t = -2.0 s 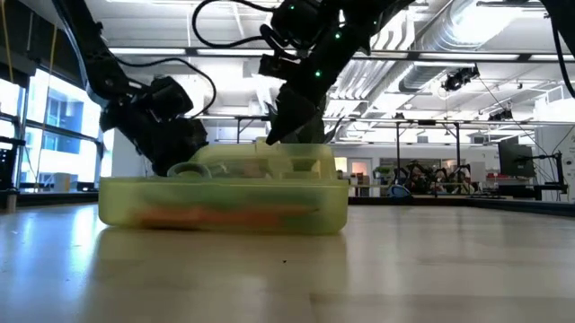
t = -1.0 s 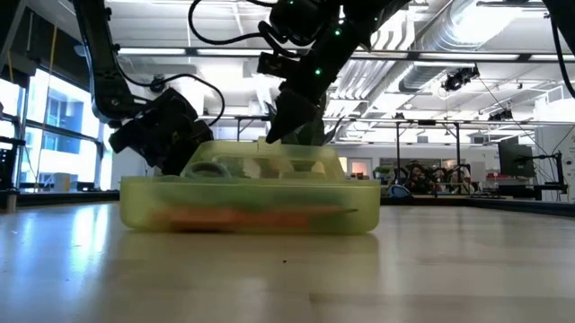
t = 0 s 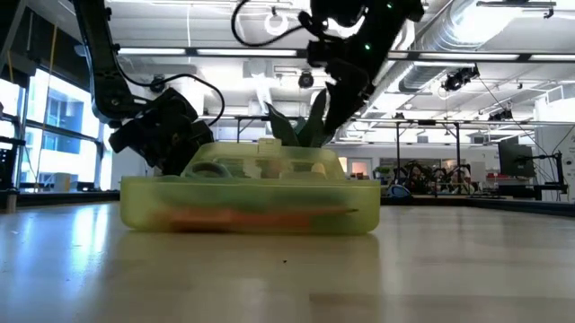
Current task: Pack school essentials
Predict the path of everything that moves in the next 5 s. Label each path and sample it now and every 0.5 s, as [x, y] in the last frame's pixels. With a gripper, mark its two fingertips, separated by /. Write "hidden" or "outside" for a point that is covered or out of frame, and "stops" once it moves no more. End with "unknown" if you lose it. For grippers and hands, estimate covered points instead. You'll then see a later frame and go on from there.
translucent yellow-green pencil box: [252, 191] [252, 191] [252, 191] [252, 191] [250, 191] [245, 191] [246, 190] [249, 186] [257, 177] [265, 166] [263, 154]
robot's left gripper: [221, 192]/[220, 185] [222, 192]/[220, 185] [222, 192]/[220, 185] [222, 192]/[220, 185] [222, 192]/[220, 185] [222, 192]/[220, 186] [222, 191]/[220, 185] [223, 191]/[220, 185] [228, 187]/[224, 181] [229, 177]/[223, 172] [226, 142]/[218, 138]
robot's right gripper: [325, 133]/[329, 133] [353, 156]/[358, 156] [346, 159]/[356, 166] [309, 138]/[322, 151] [266, 176]/[282, 190] [251, 151]/[266, 166] [271, 114]/[286, 148] [285, 182]/[304, 207] [273, 185]/[292, 206] [282, 187]/[302, 206] [281, 187]/[300, 205]

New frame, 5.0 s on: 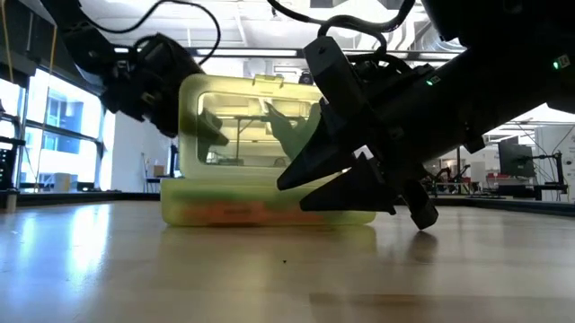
translucent yellow-green pencil box: [263, 154] [264, 177] [264, 189] [264, 191] stops
robot's left gripper: [226, 142]/[218, 138] [211, 159]/[201, 156] [206, 170]/[196, 168] [215, 171]/[207, 171] [216, 171]/[209, 172] [218, 172]/[212, 173] [220, 171]/[216, 173] [219, 170]/[215, 171] [224, 117]/[221, 116] [213, 86]/[210, 82] [195, 106]/[192, 101]
robot's right gripper: [281, 187]/[300, 205] [282, 182]/[301, 201] [278, 178]/[297, 199] [266, 92]/[282, 108] [280, 149]/[293, 156] [296, 170]/[310, 175] [297, 167]/[312, 174] [300, 165]/[314, 170] [315, 68]/[323, 77] [356, 34]/[360, 40] [380, 84]/[384, 89]

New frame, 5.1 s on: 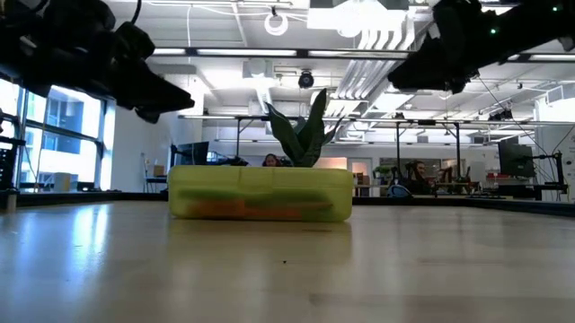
robot's left gripper: [194, 103]/[191, 98] [190, 93]/[186, 87] [184, 90]/[181, 82] [172, 86]/[171, 83] [165, 99]/[165, 99] [154, 84]/[154, 84] [147, 75]/[147, 75] stops
robot's right gripper: [386, 80]/[391, 86] [413, 89]/[416, 95] [429, 104]/[432, 110] [430, 108]/[433, 114] [433, 120]/[435, 125] stops

